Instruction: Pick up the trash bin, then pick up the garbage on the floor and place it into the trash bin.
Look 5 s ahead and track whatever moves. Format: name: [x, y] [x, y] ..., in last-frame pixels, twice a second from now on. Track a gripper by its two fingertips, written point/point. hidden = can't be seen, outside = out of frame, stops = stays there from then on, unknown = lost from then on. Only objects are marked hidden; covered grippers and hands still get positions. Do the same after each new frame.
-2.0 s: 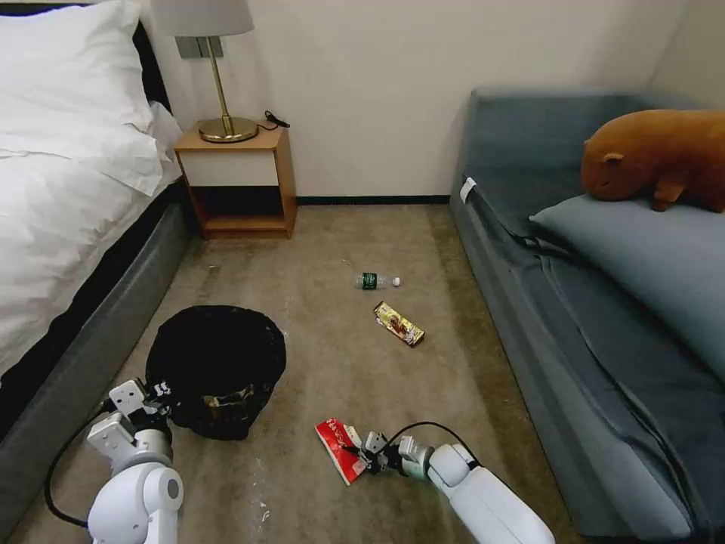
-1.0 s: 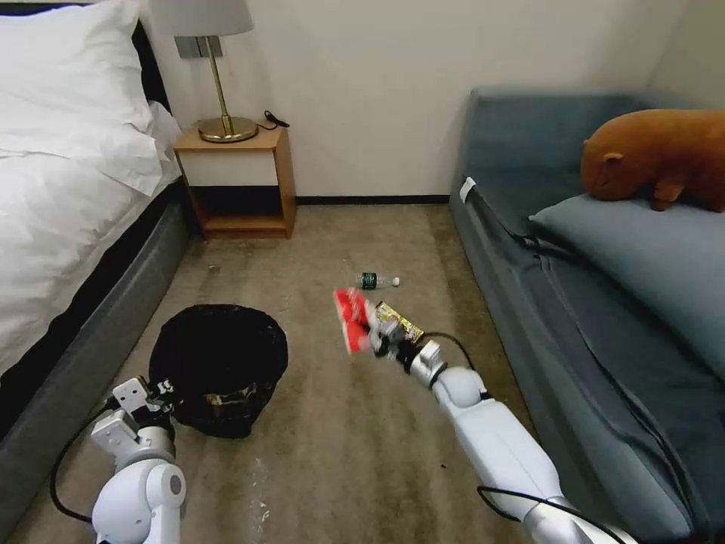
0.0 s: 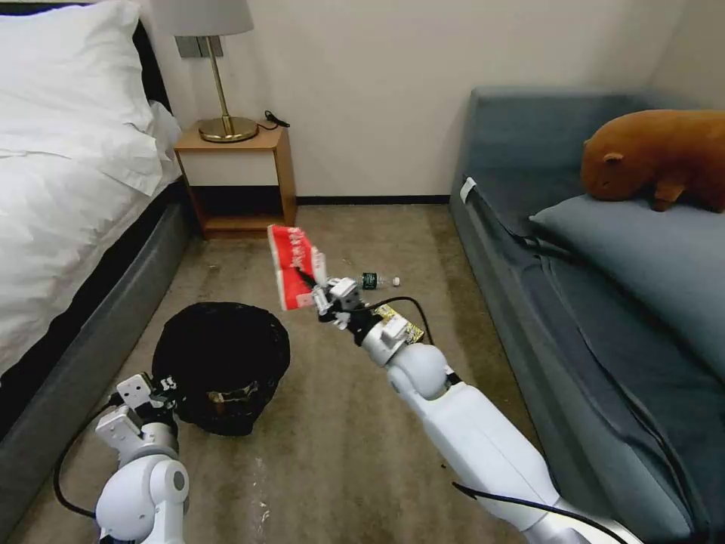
trash bin with black liner: [221, 367] [223, 364] [224, 360] [225, 360] [225, 358] [225, 351] stops
red and white wrapper: [296, 267] [259, 300] [223, 333] [228, 353] [232, 368] [231, 360] stops
yellow snack wrapper: [399, 324] [399, 324] [399, 324] [399, 324] [399, 324] [399, 324] [399, 324] [399, 324] [399, 328] [400, 338] [401, 347]
clear plastic bottle with green label: [376, 281] [376, 281] [376, 281] [376, 281] [376, 281] [376, 281] [376, 281] [376, 281] [376, 284] [377, 292] [377, 299]
robot's left gripper: [163, 373]/[165, 372] [164, 368]/[167, 367] [167, 366]/[169, 365] [169, 365]/[171, 364] [169, 365]/[171, 364] [169, 353]/[171, 352] [167, 350]/[169, 349] [169, 355]/[171, 354] stops
robot's right gripper: [286, 280]/[285, 280] [239, 320]/[238, 320] [237, 330]/[231, 338] [248, 318]/[225, 348] [296, 282]/[259, 314] [411, 259]/[365, 270] [461, 287]/[415, 292] [462, 298]/[416, 306] stops

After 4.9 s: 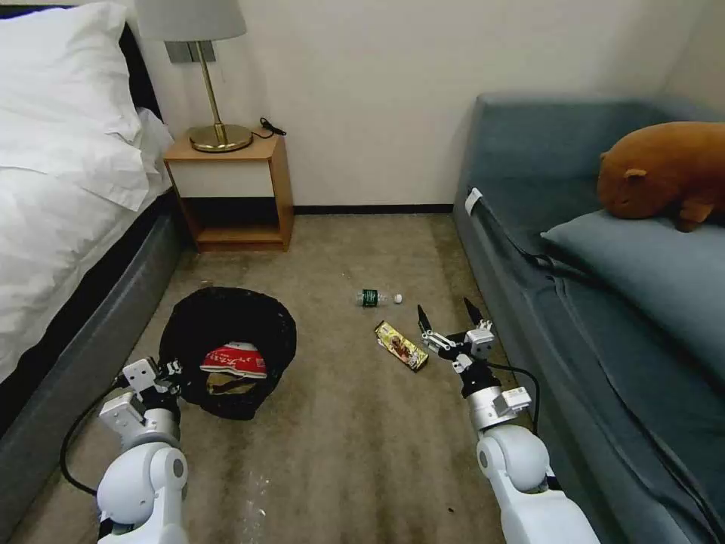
trash bin with black liner: [228, 351] [227, 354] [225, 354] [225, 352] [225, 351] [225, 353] [225, 356] [225, 357] [226, 359] [228, 363] [229, 368]
red and white wrapper: [233, 360] [232, 362] [231, 362] [231, 360] [231, 359] [231, 361] [231, 364] [232, 365] [233, 367] [234, 371] [234, 376]
yellow snack wrapper: [401, 346] [402, 354] [404, 371] [407, 386] [409, 402] [411, 422] [413, 442] [415, 455] [417, 460] stops
clear plastic bottle with green label: [377, 298] [377, 305] [378, 317] [379, 329] [379, 341] [380, 356] [381, 370] [382, 380] stops
robot's left gripper: [170, 355]/[172, 354] [169, 356]/[171, 355] [168, 357]/[170, 356] [168, 356]/[170, 355] [166, 355]/[169, 354] [166, 359]/[168, 358] [167, 360]/[169, 359] [166, 360]/[168, 359] [167, 361]/[169, 359] [170, 365]/[172, 364] [177, 368]/[179, 367]
robot's right gripper: [464, 301]/[419, 309] [464, 300]/[419, 308] [464, 300]/[419, 309] [464, 302]/[420, 311] [461, 304]/[416, 313] [458, 306]/[413, 315] [453, 307]/[409, 317] [452, 306]/[407, 317] [443, 304]/[400, 321] [428, 346]/[395, 366] [422, 397]/[395, 424]

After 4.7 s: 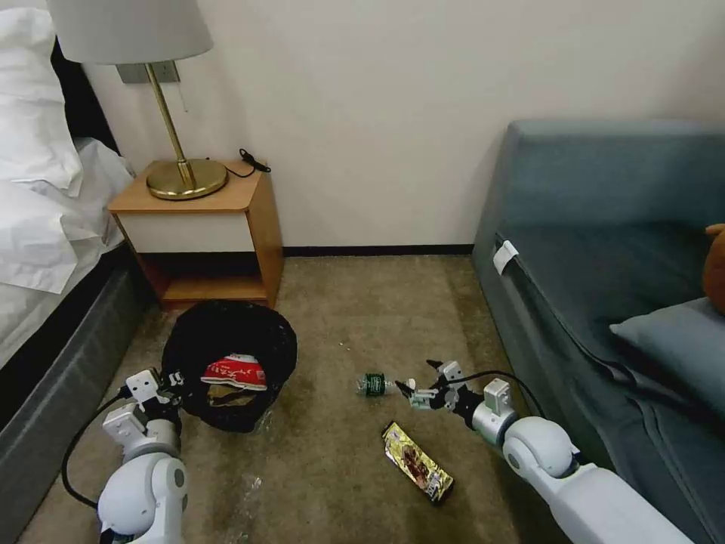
trash bin with black liner: [229, 365] [229, 370] [230, 375] [230, 377] [230, 376] [230, 374] [232, 373] [234, 374] [239, 372] [247, 368] [253, 365]
red and white wrapper: [234, 373] [234, 378] [234, 382] [234, 385] [234, 385] [234, 383] [235, 382] [236, 383] [241, 381] [247, 377] [252, 375]
yellow snack wrapper: [418, 462] [418, 462] [418, 462] [416, 460] [412, 457] [410, 456] [412, 445] [406, 405] [371, 338] [307, 295] [251, 292]
robot's left gripper: [172, 366]/[174, 365] [177, 378]/[179, 377] [173, 376]/[175, 375] [171, 374]/[174, 373] [170, 374]/[172, 373] [171, 372]/[173, 371] [173, 369]/[175, 369] [176, 371]/[178, 370] [182, 371]/[184, 370] [191, 363]/[193, 362] [196, 358]/[198, 357]
robot's right gripper: [428, 363]/[397, 384] [421, 412]/[396, 441] [420, 429]/[397, 462] [421, 450]/[402, 485] [424, 455]/[407, 491] [417, 461]/[410, 476] [419, 461]/[418, 461] [409, 416]/[409, 416] [380, 348]/[380, 348] [290, 301]/[290, 301] [248, 312]/[248, 312]

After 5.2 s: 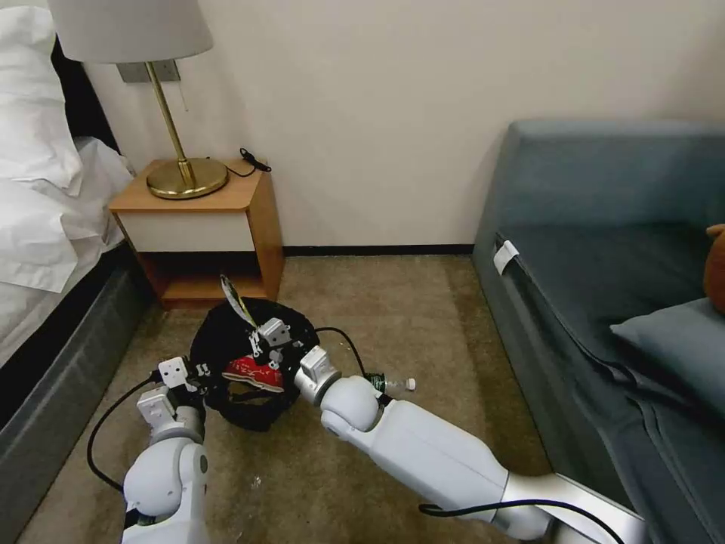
trash bin with black liner: [255, 364] [256, 363] [256, 363] [256, 364] [252, 364] [247, 363] [246, 365] [247, 367] [246, 370] stops
red and white wrapper: [254, 374] [255, 373] [255, 374] [254, 376] [250, 375] [245, 374] [244, 376] [246, 379] [245, 381] stops
yellow snack wrapper: [238, 304] [235, 319] [240, 349] [245, 367] [242, 368] [238, 367] [238, 369] [239, 372] [238, 374] stops
robot's left gripper: [198, 358]/[200, 357] [198, 359]/[200, 359] [200, 358]/[202, 358] [201, 359]/[203, 358] [195, 360]/[197, 359] [188, 358]/[190, 357] [187, 362]/[190, 362] [190, 363]/[193, 362] [191, 366]/[193, 365] [186, 370]/[188, 369] [185, 373]/[188, 372]
robot's right gripper: [240, 321]/[240, 321] [238, 334]/[238, 334] [246, 328]/[226, 346] [256, 321]/[219, 355] [273, 293]/[234, 324] [339, 274]/[300, 298] [367, 324]/[343, 354] [368, 363]/[356, 398] [388, 365]/[377, 398] [392, 370]/[378, 400] [396, 377]/[383, 404]

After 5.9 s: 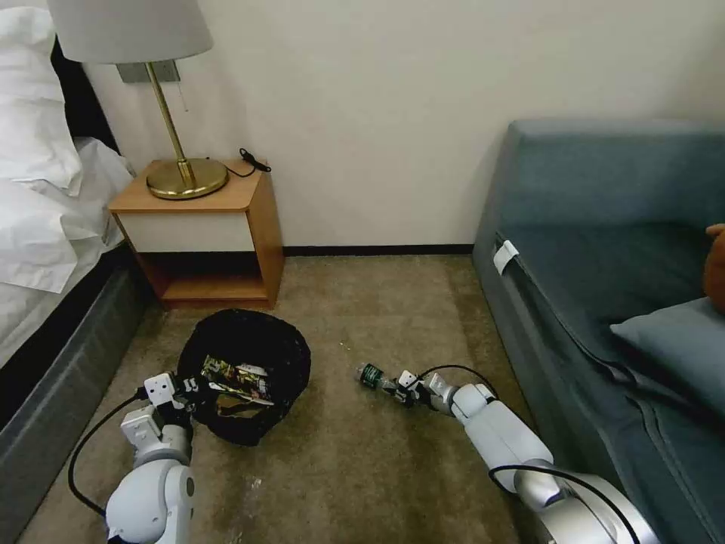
trash bin with black liner: [244, 375] [244, 375] [244, 376] [245, 374] [245, 370] [248, 368] [251, 367] stops
yellow snack wrapper: [234, 379] [234, 379] [235, 379] [236, 378] [236, 374] [239, 372] [242, 370] [245, 368] stops
clear plastic bottle with green label: [378, 381] [382, 363] [387, 334] [377, 288] [336, 263] [287, 268] [253, 296] [244, 316] [244, 326] [248, 353] [251, 374]
robot's left gripper: [186, 372]/[188, 371] [186, 371]/[189, 370] [188, 372]/[190, 371] [188, 373]/[190, 372] [188, 367]/[190, 366] [192, 363]/[194, 362] [194, 362]/[196, 362] [198, 360]/[200, 359] stops
robot's right gripper: [390, 383]/[387, 389] [393, 368]/[389, 373] [399, 339]/[394, 343] [390, 301]/[384, 306] [347, 268]/[341, 273] [296, 279]/[289, 285] [265, 317]/[258, 324] [261, 335]/[254, 342] [263, 340]/[252, 352] [275, 330]/[243, 365] [280, 313]/[245, 346]

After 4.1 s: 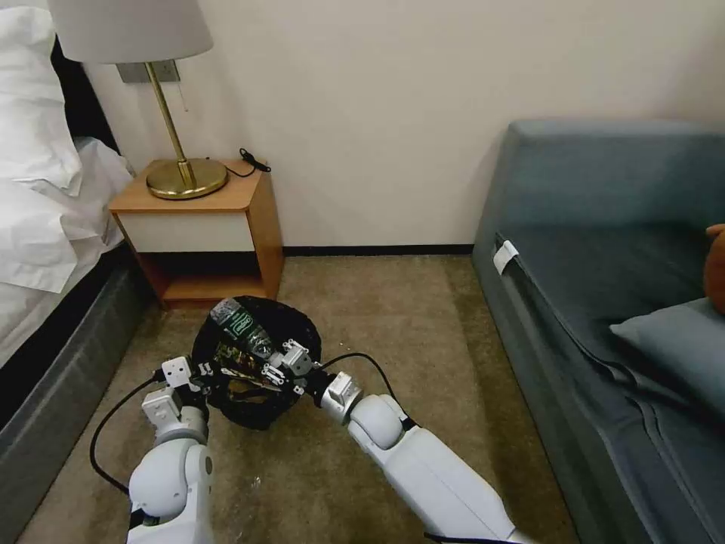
trash bin with black liner: [256, 362] [256, 362] [255, 363] [250, 360] [248, 358] [246, 357] [238, 347] [224, 332] [220, 328] [222, 325] [226, 329]
yellow snack wrapper: [247, 365] [246, 365] [245, 366] [242, 363] [240, 360] [239, 359] [237, 354] [229, 343] [225, 338] [228, 336] [231, 339]
clear plastic bottle with green label: [244, 328] [249, 360] [251, 374] [248, 373] [246, 370] [245, 369] [241, 361] [234, 346] [230, 341] stops
robot's left gripper: [200, 356]/[202, 356] [200, 358]/[202, 357] [200, 359]/[202, 358] [195, 357]/[197, 356] [193, 355]/[196, 354] [191, 354]/[194, 353] [190, 351]/[192, 350] [174, 346]/[176, 345] [177, 342]/[178, 340] [183, 339]/[184, 338] [188, 344]/[189, 342]
robot's right gripper: [265, 338]/[249, 355] [276, 329]/[243, 365] [287, 300]/[250, 331] [386, 272]/[343, 285] [452, 284]/[408, 289] [461, 296]/[418, 300] [461, 297]/[418, 302] [463, 301]/[420, 306] [466, 305]/[423, 310] stops

